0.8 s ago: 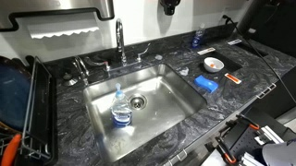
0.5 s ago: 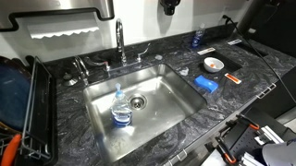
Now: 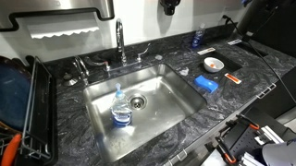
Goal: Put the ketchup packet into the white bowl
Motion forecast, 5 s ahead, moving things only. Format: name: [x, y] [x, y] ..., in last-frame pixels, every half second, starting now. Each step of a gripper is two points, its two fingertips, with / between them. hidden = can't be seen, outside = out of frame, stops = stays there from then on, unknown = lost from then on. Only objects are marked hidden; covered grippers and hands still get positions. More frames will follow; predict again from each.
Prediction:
robot gripper: [250, 36]/[240, 29] [248, 49]/[235, 40] [247, 56]/[233, 46] [246, 63]/[231, 52] [241, 63]/[226, 53] [237, 64]/[222, 54] [234, 69]/[220, 59] [232, 73]/[219, 64] [232, 77]/[218, 67] [232, 77]/[220, 69] [230, 79]/[225, 74]

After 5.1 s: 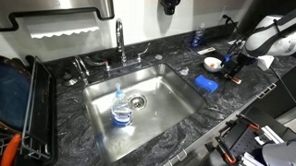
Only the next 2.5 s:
ketchup packet: [233, 78] [232, 78] [231, 72] [229, 62] [220, 59] [214, 62]
robot gripper: [230, 79]/[226, 75] [229, 78]/[228, 76] [228, 71]/[227, 70] [226, 61]/[225, 59] [218, 58]/[216, 56] [214, 60]/[213, 58]

